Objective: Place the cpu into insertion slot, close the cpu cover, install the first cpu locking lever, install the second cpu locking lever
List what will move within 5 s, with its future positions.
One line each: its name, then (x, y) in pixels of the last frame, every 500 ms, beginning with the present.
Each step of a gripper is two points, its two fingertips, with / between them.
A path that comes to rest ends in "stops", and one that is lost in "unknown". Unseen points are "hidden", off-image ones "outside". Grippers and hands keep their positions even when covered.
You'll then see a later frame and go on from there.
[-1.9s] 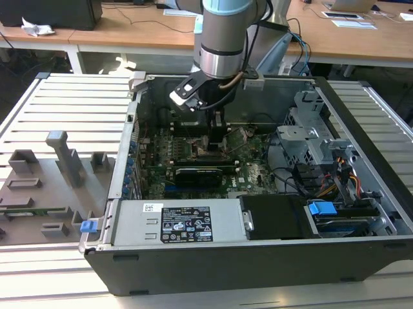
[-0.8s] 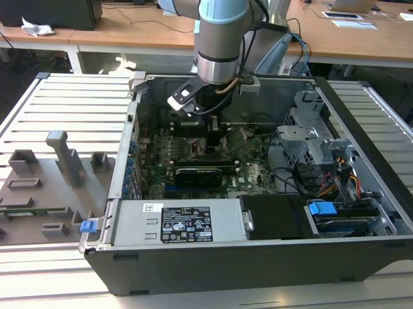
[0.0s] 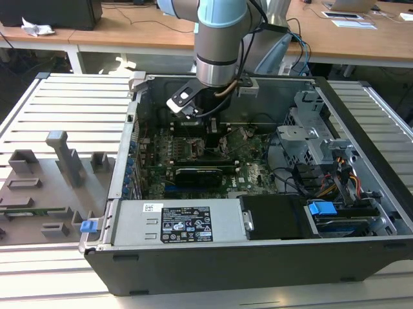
gripper: (209, 155)/(207, 143) (208, 156)/(207, 143) (208, 156)/(207, 143) (208, 156)/(206, 142) (209, 155)/(207, 141) (208, 151)/(206, 140) (204, 146)/(204, 146) (204, 146)/(204, 146) (204, 147)/(204, 147) (207, 148)/(207, 148) (211, 145)/(211, 144)

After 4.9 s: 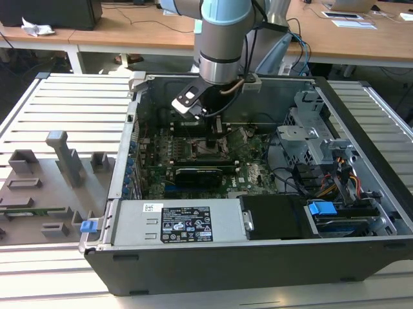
gripper: (211, 146)/(211, 146) (211, 139)/(211, 139) (212, 134)/(212, 133) (213, 130)/(213, 130) (214, 120)/(214, 120) (214, 118)/(214, 118) (214, 118)/(214, 118) (215, 118)/(215, 118) (221, 118)/(221, 117) (233, 117)/(233, 117) (243, 117)/(243, 117)

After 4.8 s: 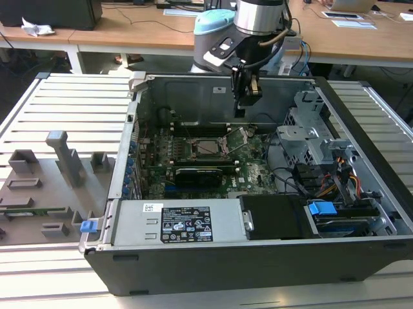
gripper: (240, 117)/(240, 117) (248, 117)/(248, 117) (252, 117)/(252, 117) (253, 118)/(253, 118) (253, 121)/(253, 121) (252, 125)/(252, 125) (253, 129)/(253, 129) (263, 128)/(263, 128) (266, 129)/(266, 129) (266, 132)/(266, 132) (264, 134)/(264, 134)

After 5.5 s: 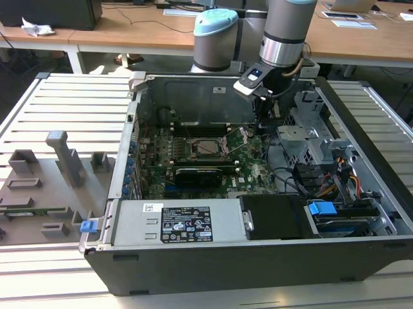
metal CPU socket cover: (235, 140) (235, 140) (234, 140) (233, 140) (231, 139) (230, 139) (228, 138) (226, 138) stops
gripper: (259, 135)/(259, 135) (254, 135)/(254, 135) (250, 135)/(250, 135) (247, 135)/(247, 135) (245, 135)/(245, 135) (243, 135)/(243, 135) (240, 135)/(240, 135) (237, 135)/(237, 135) (235, 135)/(235, 135) (234, 135)/(234, 135) (231, 135)/(231, 135)

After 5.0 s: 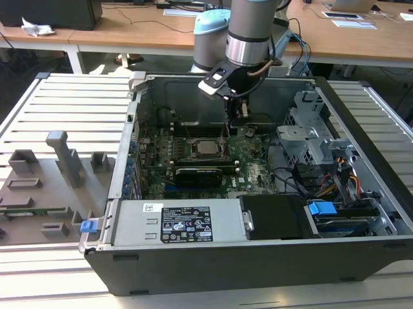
metal CPU socket cover: (223, 137) (219, 141) (214, 144) (209, 147) stops
gripper: (231, 135)/(231, 135) (230, 135)/(230, 135) (228, 135)/(228, 135) (212, 140)/(212, 140) (200, 144)/(200, 144) (194, 146)/(194, 146) (195, 147)/(195, 146) (199, 146)/(199, 146) (200, 143)/(200, 143) (200, 148)/(200, 148) (201, 147)/(201, 147)

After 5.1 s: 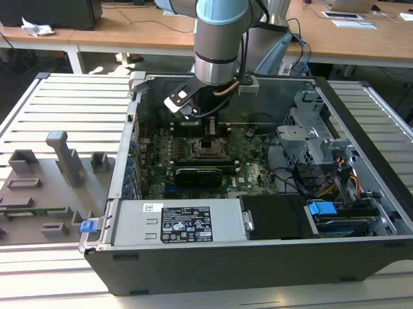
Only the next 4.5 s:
gripper: (203, 147)/(203, 147) (211, 147)/(211, 147) (211, 143)/(211, 143) (212, 138)/(212, 138) (213, 133)/(213, 133) (214, 128)/(214, 128) stops

